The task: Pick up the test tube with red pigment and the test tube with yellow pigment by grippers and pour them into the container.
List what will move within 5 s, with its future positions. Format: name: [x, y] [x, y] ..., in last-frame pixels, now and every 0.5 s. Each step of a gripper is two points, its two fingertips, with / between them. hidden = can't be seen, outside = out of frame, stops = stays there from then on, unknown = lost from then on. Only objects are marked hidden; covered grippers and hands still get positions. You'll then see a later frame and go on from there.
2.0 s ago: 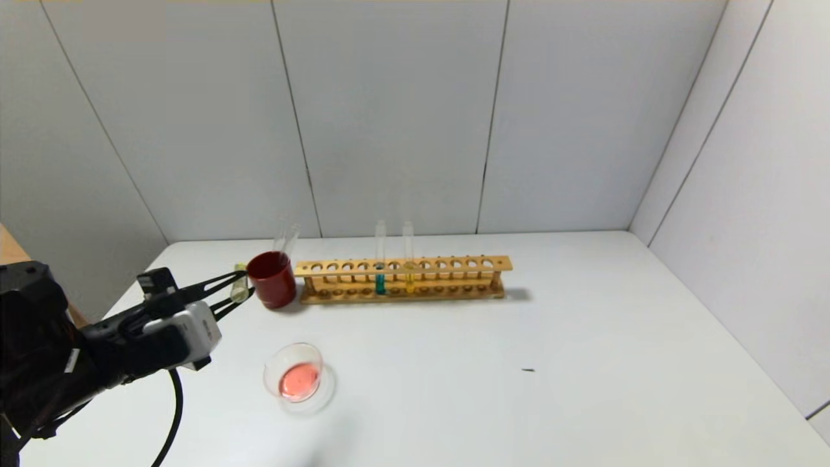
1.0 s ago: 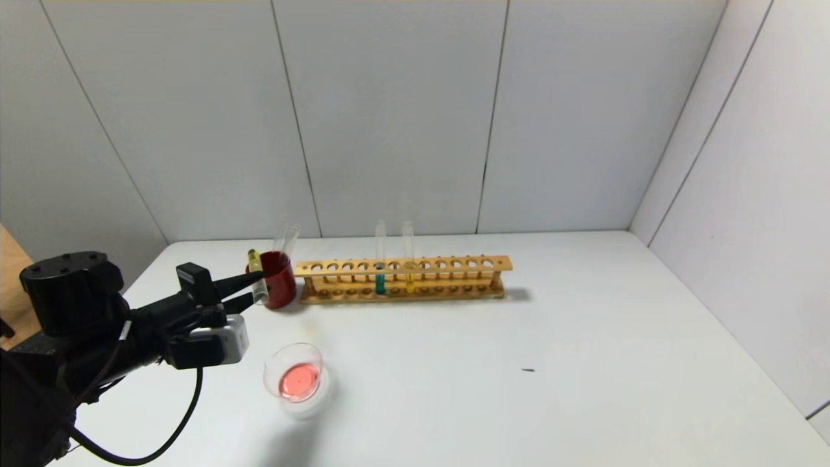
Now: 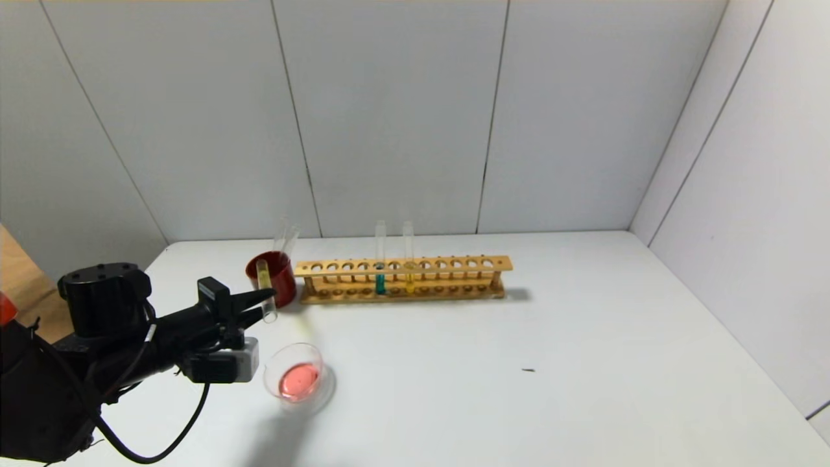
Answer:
robot's left gripper: [273, 299]/[274, 307] [276, 302]/[275, 310] [282, 305]/[281, 313] [283, 308]/[281, 316] [283, 311]/[281, 319] [283, 313]/[281, 320] [284, 313]/[281, 320] [283, 316]/[280, 322] [280, 316]/[278, 322] [280, 314]/[276, 319] [285, 305]/[281, 309]

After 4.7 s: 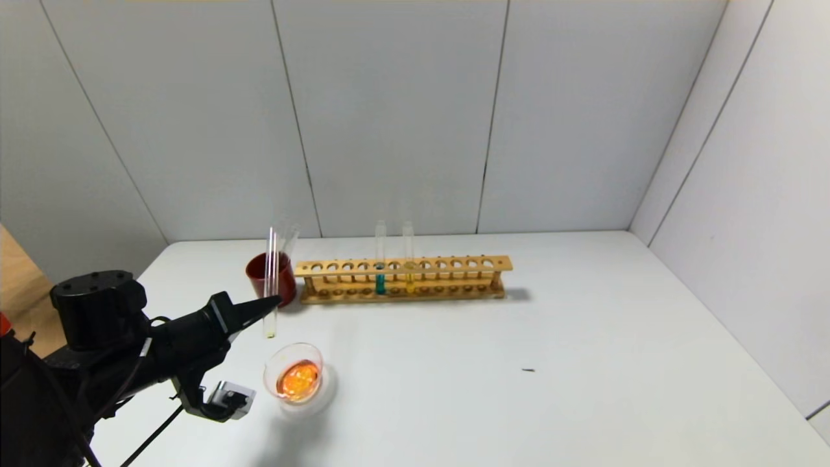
test tube with yellow pigment: [271, 283] [277, 277] [276, 275] [255, 250] [223, 207] [217, 193] [230, 198] [242, 217] [254, 238] [252, 249] [253, 256]
robot's left gripper: [278, 306]/[275, 310] [287, 297]/[284, 299] [282, 310]/[278, 311] [279, 305]/[275, 308] [261, 241]/[260, 247] [208, 170]/[215, 178] [234, 190]/[243, 193] [242, 210]/[251, 211] [254, 222]/[262, 222] [253, 237]/[260, 237] [253, 239]/[261, 239]

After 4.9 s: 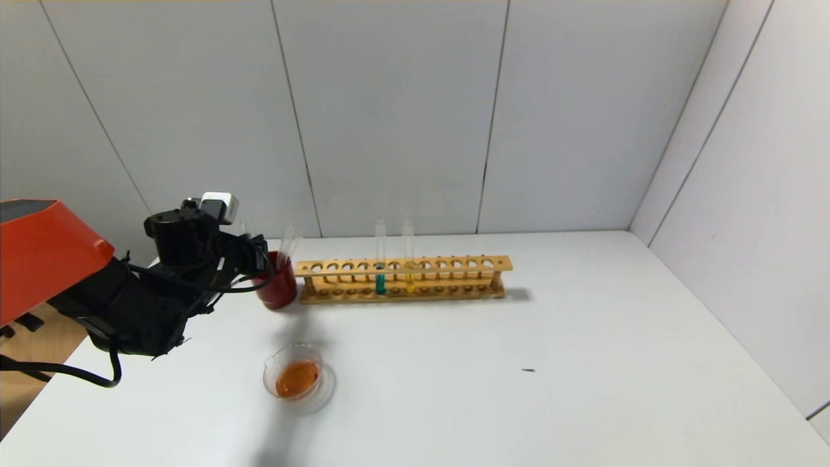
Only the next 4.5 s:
robot's left gripper: [253, 240]/[261, 240] [253, 237]/[261, 237] [240, 237]/[275, 238] [229, 229]/[281, 231] [213, 201]/[270, 206] [102, 190]/[190, 205] outside outside outside outside

